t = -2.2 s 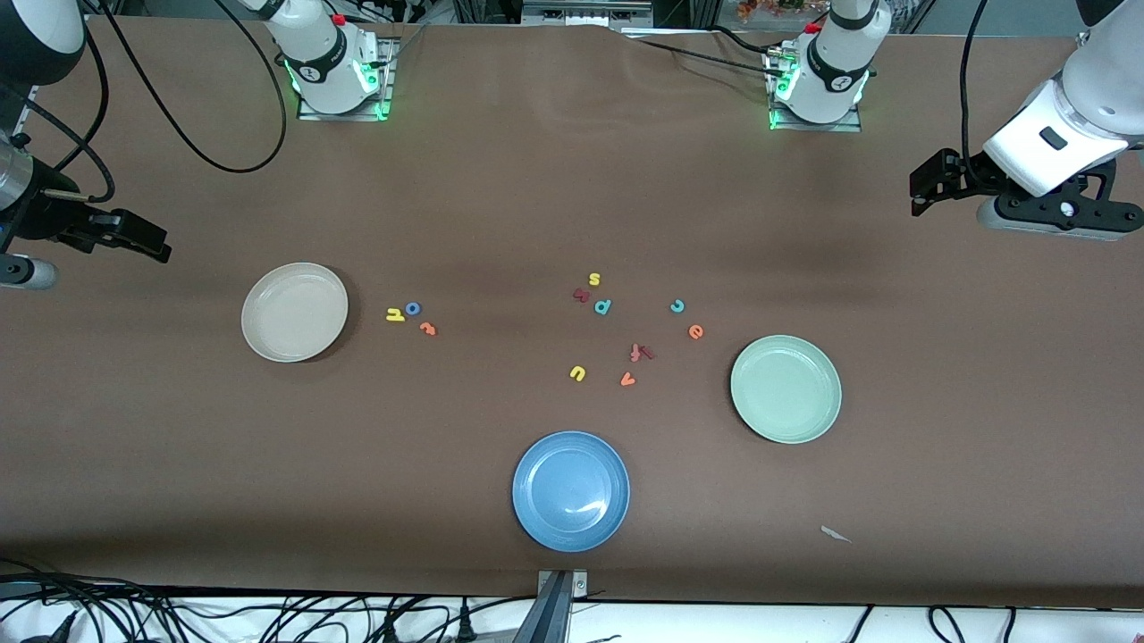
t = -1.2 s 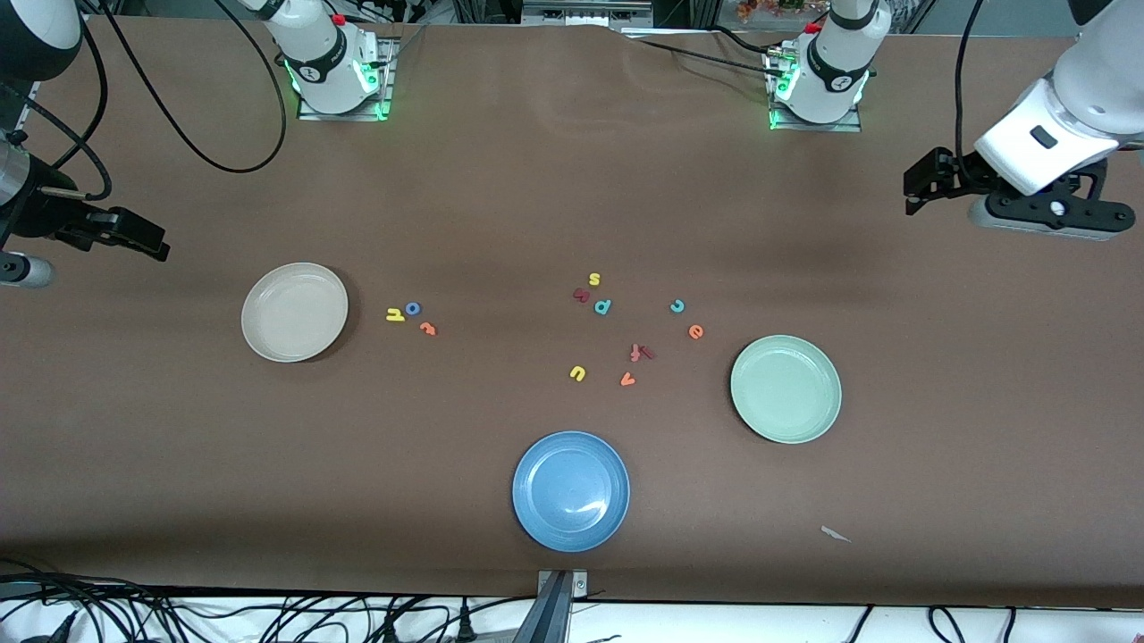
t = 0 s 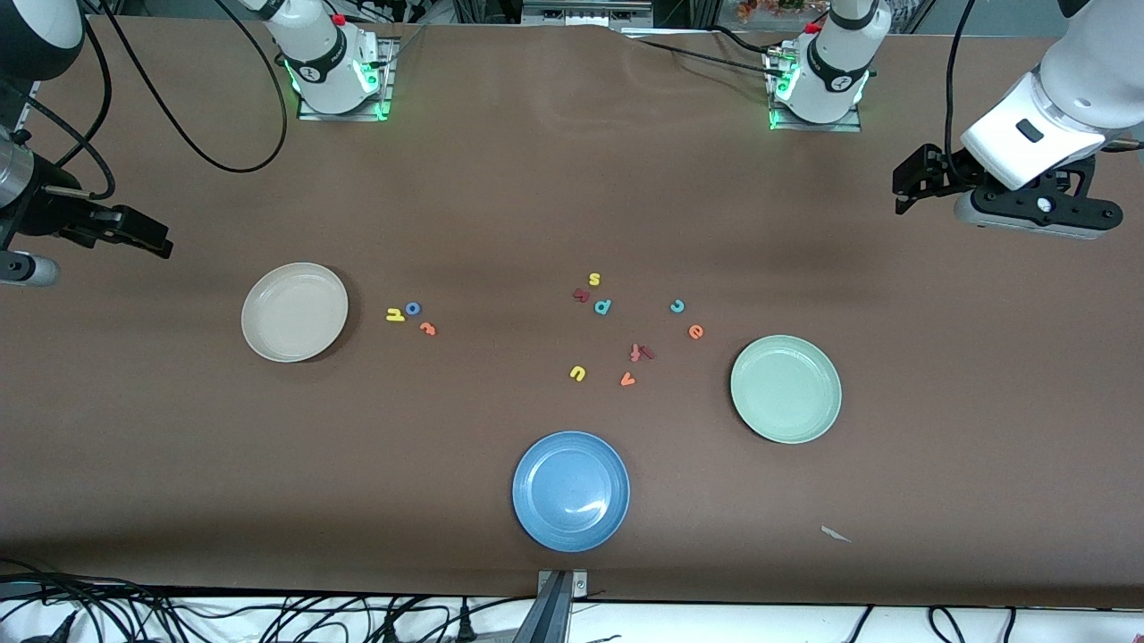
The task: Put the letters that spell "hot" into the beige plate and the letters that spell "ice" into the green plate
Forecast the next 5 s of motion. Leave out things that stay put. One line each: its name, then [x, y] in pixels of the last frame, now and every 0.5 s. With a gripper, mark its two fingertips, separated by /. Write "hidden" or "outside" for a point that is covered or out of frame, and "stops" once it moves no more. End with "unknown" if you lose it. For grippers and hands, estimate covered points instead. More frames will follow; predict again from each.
robot's left gripper: [900, 207]/[975, 218] [902, 211]/[977, 223] [902, 213]/[977, 224] [900, 213]/[974, 224] [905, 215]/[980, 226] [906, 216]/[981, 227] [907, 216]/[983, 227] [912, 225]/[986, 235] [914, 228]/[988, 238] [910, 229]/[984, 239] [883, 252]/[951, 261]
robot's right gripper: [99, 243]/[168, 252] [101, 243]/[170, 252] [102, 243]/[170, 252] [102, 243]/[170, 252] [102, 243]/[170, 252] [102, 243]/[170, 252] [103, 240]/[171, 249] [103, 240]/[171, 249] [102, 240]/[171, 249] [166, 244]/[233, 252] [284, 282]/[342, 291]

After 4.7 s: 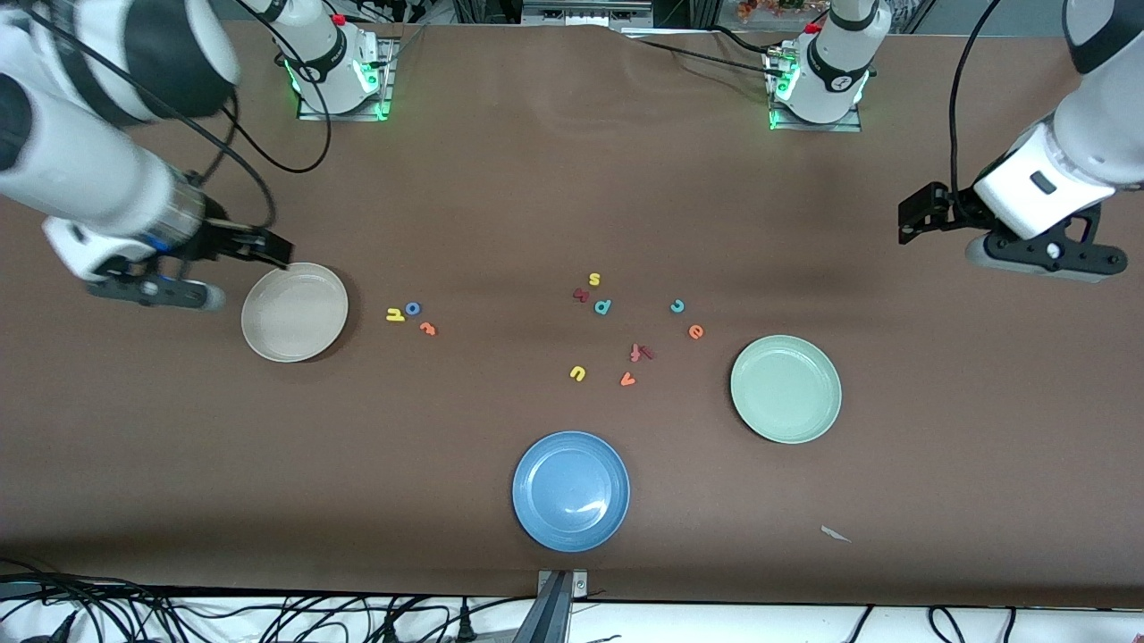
robot's left gripper: [903, 236]/[975, 246] [852, 273]/[916, 275] [770, 326]/[823, 305] [665, 354]/[704, 324] [658, 356]/[677, 333] [642, 356]/[656, 338] [640, 355]/[653, 339] [645, 357]/[658, 342] [645, 359]/[657, 345] [646, 358]/[650, 354] [659, 361]/[662, 357]
robot's right gripper: [220, 255]/[284, 263] [315, 291]/[370, 299] [359, 291]/[409, 296] [377, 291]/[417, 294] [384, 294]/[418, 297] [395, 297]/[424, 300] [401, 298]/[430, 302] [404, 305]/[433, 308] [412, 307]/[426, 309] [410, 308]/[424, 309] [367, 304]/[381, 306]

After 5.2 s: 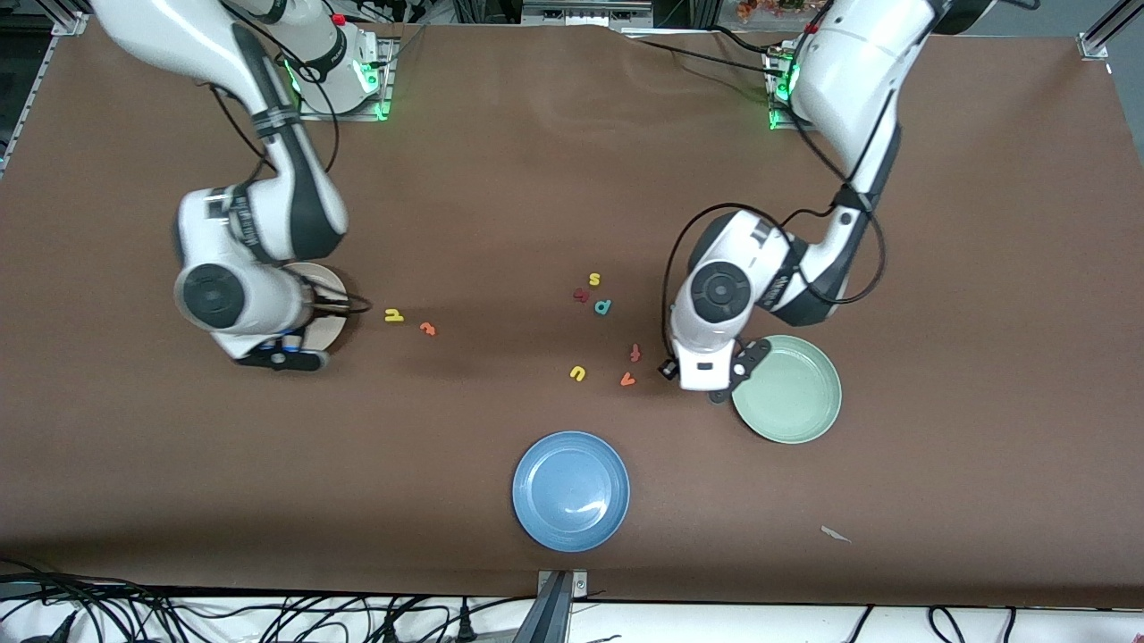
yellow letter h: [395, 314] [395, 314] [395, 314] [395, 314] [395, 314] [395, 314] [395, 314] [395, 314] [395, 314] [390, 306] [344, 285]
robot's left gripper: [682, 360]/[686, 356] [758, 380]/[762, 377] [781, 389]/[786, 387] [759, 399]/[786, 387] [707, 382]/[745, 353] [685, 351]/[716, 325] [682, 341]/[708, 319] [684, 335]/[697, 324] [687, 335]/[697, 326] [719, 346]/[730, 337] [775, 361]/[787, 354]
robot's right gripper: [316, 307]/[332, 308] [249, 303]/[264, 302] [253, 302]/[274, 300] [258, 306]/[305, 306] [324, 303]/[367, 322] [363, 300]/[390, 336] [381, 301]/[399, 339] [387, 302]/[401, 334] [392, 312]/[398, 326] [391, 307]/[396, 318] [324, 283]/[333, 293]

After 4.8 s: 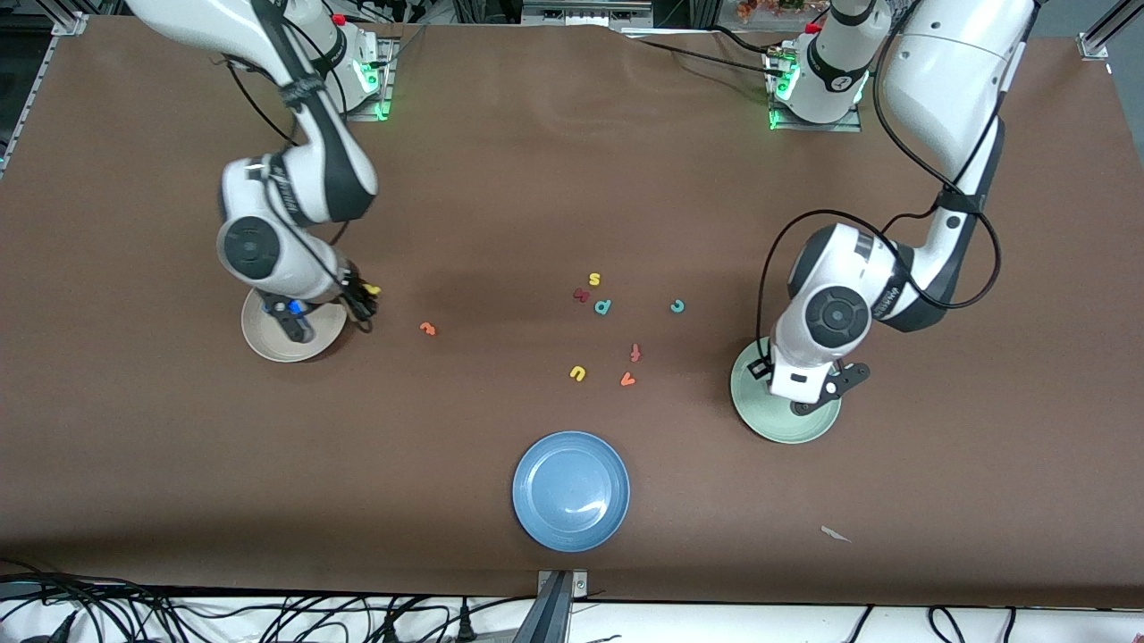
yellow letter h: [370, 288] [294, 280] [300, 293] hidden [302, 293] [302, 293] [302, 293] [302, 293] [302, 293] hidden hidden
orange letter t: [427, 329] [427, 329] [427, 329] [427, 329] [427, 329] [427, 329] [427, 330] [427, 331] [425, 334] [356, 324] [308, 319]
robot's left gripper: [770, 362]/[782, 354] [760, 363]/[789, 347] [700, 321]/[740, 296] [668, 313]/[696, 290] [654, 306]/[676, 286] [663, 307]/[683, 289] [665, 306]/[678, 295] [667, 306]/[675, 298] [690, 306]/[699, 298] [760, 334]/[772, 327] [754, 355]/[772, 346]
robot's right gripper: [358, 287]/[366, 297] [287, 282]/[298, 290] [284, 285]/[303, 297] [292, 292]/[337, 312] [364, 304]/[413, 303] [399, 324]/[443, 313] [407, 329]/[448, 319] [417, 330]/[439, 324] [421, 329]/[430, 327] [372, 325]/[381, 324] [287, 304]/[298, 305]

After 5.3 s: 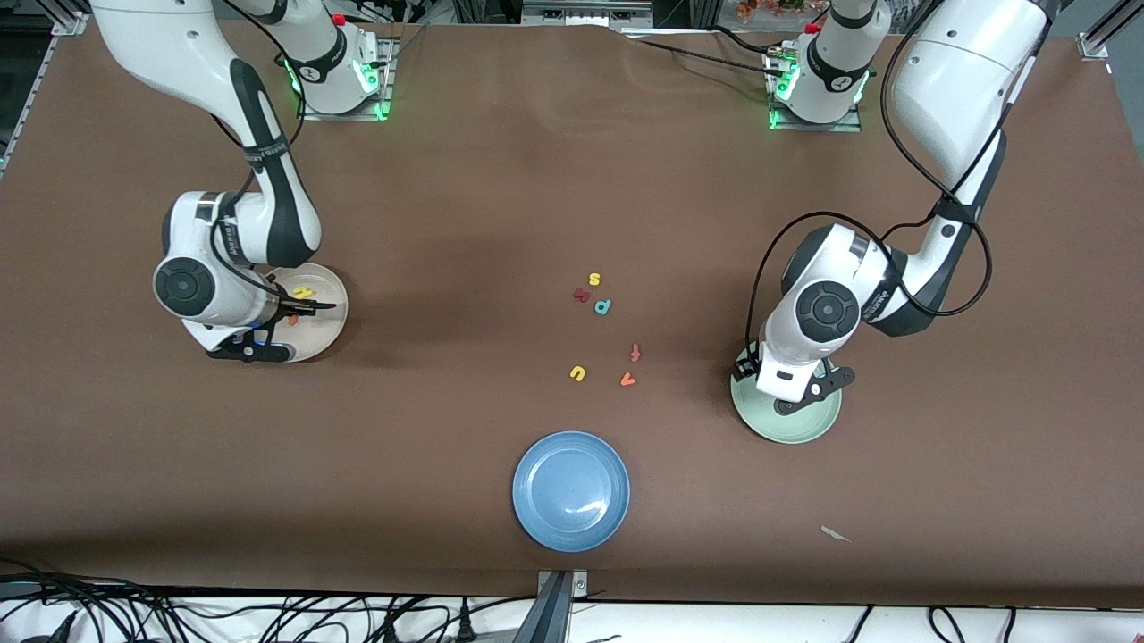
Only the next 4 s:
robot's left gripper: [745, 370]/[782, 351] [769, 364]/[821, 345] [818, 324]/[883, 320] [888, 255]/[961, 270] [892, 213]/[963, 230] [906, 201]/[977, 216] stops
robot's right gripper: [291, 310]/[300, 310] [278, 314]/[308, 316] [189, 282]/[247, 287] [116, 251]/[184, 258] [72, 242]/[142, 252] [42, 234]/[115, 244] [53, 236]/[126, 245] [66, 234]/[137, 242] [74, 233]/[145, 243]

